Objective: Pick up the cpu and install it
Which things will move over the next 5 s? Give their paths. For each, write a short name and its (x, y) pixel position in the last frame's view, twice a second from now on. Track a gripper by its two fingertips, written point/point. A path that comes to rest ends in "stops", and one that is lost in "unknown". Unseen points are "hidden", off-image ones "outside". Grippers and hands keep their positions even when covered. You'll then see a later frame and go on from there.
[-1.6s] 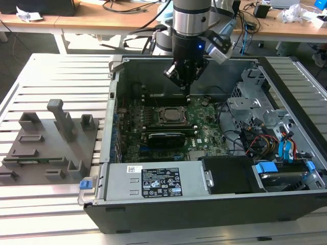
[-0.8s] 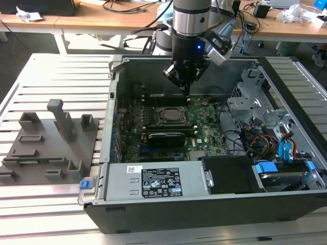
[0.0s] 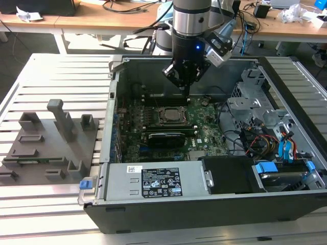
gripper: (185, 95)/(185, 95) (185, 96)/(185, 96) (185, 96)/(185, 96) (185, 97)/(184, 97) (183, 98)/(183, 98) (181, 97)/(181, 97) (181, 96)/(180, 96) (180, 95)/(180, 95) (178, 95)/(178, 95) (175, 95)/(175, 96) (172, 96)/(172, 96)

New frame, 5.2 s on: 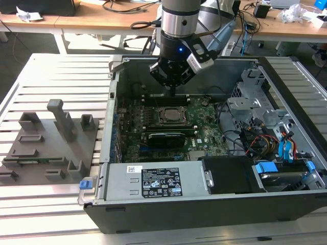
gripper: (171, 96)/(171, 96) (168, 96)/(167, 96) (164, 96)/(163, 96) (158, 95)/(158, 95) (156, 94)/(156, 94) (155, 93)/(154, 93) (153, 93)/(153, 93) (151, 93)/(151, 93) (151, 95)/(151, 95) (148, 94)/(148, 94) (147, 94)/(147, 94)

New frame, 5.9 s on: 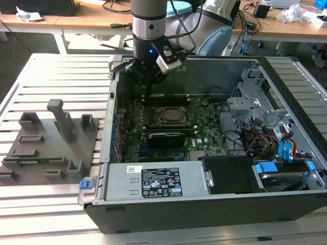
metal CPU socket lever: (155, 100) (155, 100) (157, 100) (160, 100) (165, 101) (169, 102) stops
gripper: (149, 94)/(149, 94) (149, 94)/(149, 94) (151, 94)/(151, 94) (154, 94)/(154, 94) (158, 94)/(158, 94) (162, 94)/(162, 94) (165, 94)/(164, 94) (167, 94)/(166, 94) (168, 94)/(168, 94) (171, 94)/(170, 94) (171, 94)/(171, 94)

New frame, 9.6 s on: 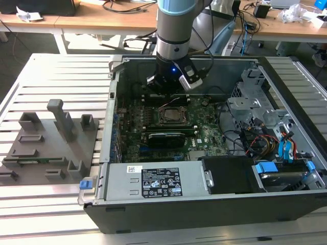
gripper: (166, 102)/(166, 102) (167, 102)/(166, 102) (168, 104)/(168, 104) (170, 105)/(170, 105) stops

